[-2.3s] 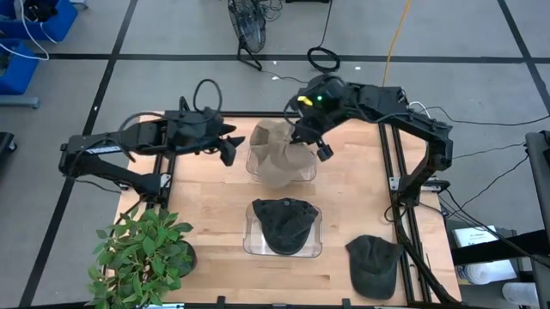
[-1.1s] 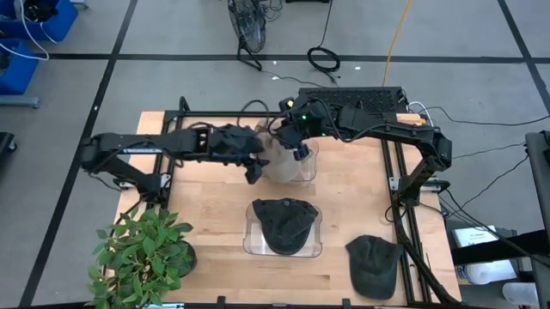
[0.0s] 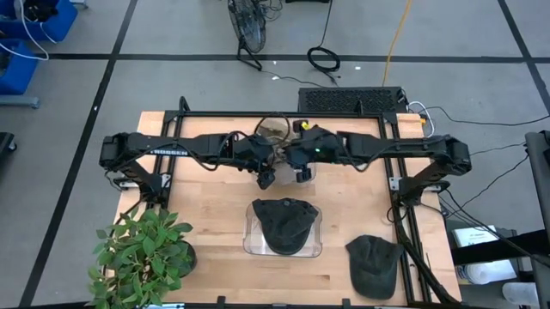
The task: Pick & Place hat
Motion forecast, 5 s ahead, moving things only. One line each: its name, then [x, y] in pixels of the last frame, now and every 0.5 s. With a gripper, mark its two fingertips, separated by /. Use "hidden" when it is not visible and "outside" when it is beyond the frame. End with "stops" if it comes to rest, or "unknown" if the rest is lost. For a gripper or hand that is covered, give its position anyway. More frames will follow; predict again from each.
robot's left gripper: [269, 160]/[275, 171] [273, 154]/[280, 164] [270, 160]/[277, 170] [268, 158]/[276, 168] [270, 161]/[278, 170] [274, 170]/[280, 181] [276, 167]/[284, 177] [274, 166]/[283, 175] [271, 170]/[280, 180] [277, 173]/[285, 182] [278, 169]/[288, 177]
robot's right gripper: [281, 148]/[281, 148] [283, 142]/[283, 142] [285, 157]/[285, 157] [287, 159]/[287, 159] [288, 163]/[288, 163] [288, 154]/[288, 153] [286, 155]/[286, 154] [291, 170]/[291, 170] [300, 172]/[300, 171] [292, 154]/[292, 154] [296, 169]/[296, 168]

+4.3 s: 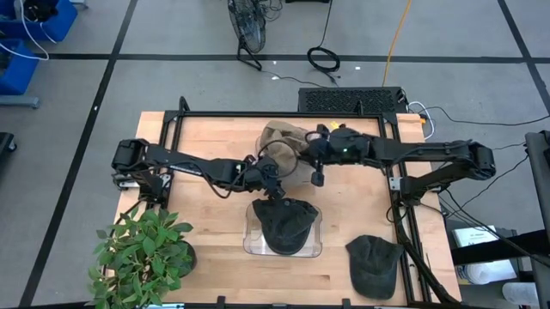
robot's left gripper: [272, 171]/[281, 180] [278, 173]/[287, 180] [278, 168]/[288, 175] [278, 166]/[288, 174] [281, 177]/[289, 186] [271, 160]/[279, 170] [268, 159]/[276, 170] [261, 143]/[269, 155] [233, 139]/[240, 151] [223, 150]/[229, 161] [225, 156]/[230, 167]
robot's right gripper: [295, 156]/[295, 155] [296, 168]/[296, 168] [295, 170]/[295, 170] [299, 176]/[299, 176] [302, 159]/[302, 159] [298, 161]/[298, 160] [300, 158]/[303, 153] [312, 146]/[317, 136] [321, 147]/[324, 140] [349, 180]/[349, 180] [368, 224]/[371, 220]

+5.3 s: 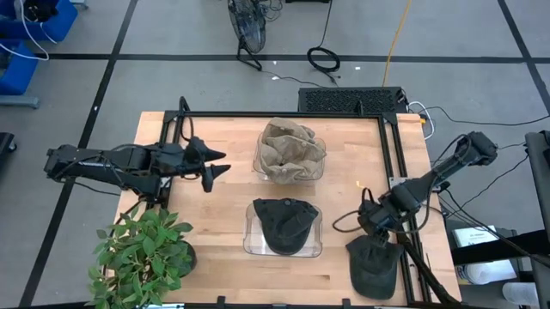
dark gray cap: [374, 266] [373, 268] [368, 276] [354, 268] [358, 248] [346, 226] [333, 204] [318, 202] [302, 212] [285, 222] [281, 225]
robot's left gripper: [227, 155]/[232, 166] [231, 156]/[235, 166] [237, 168]/[242, 176] [239, 172]/[242, 182] stops
robot's right gripper: [378, 237]/[382, 229] [376, 251]/[381, 239] [374, 251]/[374, 250] [360, 250]/[360, 250] [376, 232]/[376, 232] [370, 214]/[370, 214] [345, 204]/[345, 204] [332, 177]/[332, 177] [299, 210]/[299, 210] [297, 214]/[297, 214] [296, 214]/[296, 214]

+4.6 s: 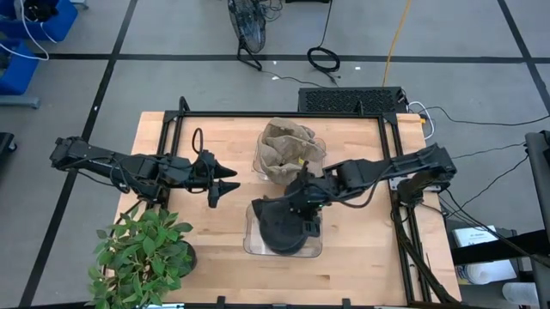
robot's left gripper: [239, 174]/[241, 184] [239, 174]/[241, 185] [238, 175]/[241, 185] [238, 176]/[240, 187] [238, 179]/[239, 192] [221, 163]/[223, 176] [202, 172]/[202, 172] [197, 178]/[197, 179] [210, 185]/[210, 185] [216, 179]/[216, 179] [216, 174]/[216, 176]
robot's right gripper: [293, 213]/[293, 213] [297, 208]/[297, 208] [285, 228]/[285, 228] [278, 220]/[278, 219] [283, 223]/[284, 213] [305, 186]/[308, 172] [329, 187]/[329, 186] [319, 196]/[319, 196] [319, 169]/[319, 169] stops

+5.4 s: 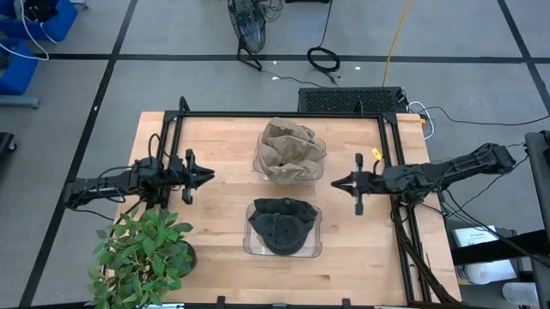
robot's left gripper: [216, 173]/[216, 177] [216, 173]/[216, 177] [216, 174]/[216, 177] [219, 179]/[219, 182] [219, 182]/[218, 186] [216, 185]/[216, 188] stops
robot's right gripper: [330, 183]/[330, 183] [337, 185]/[337, 185] [337, 186]/[337, 186] [337, 187]/[337, 187] [337, 189]/[337, 189] [337, 189]/[337, 189] [337, 188]/[337, 188] [341, 192]/[341, 192] [346, 196]/[346, 196] [347, 202]/[347, 202] [345, 197]/[345, 197]

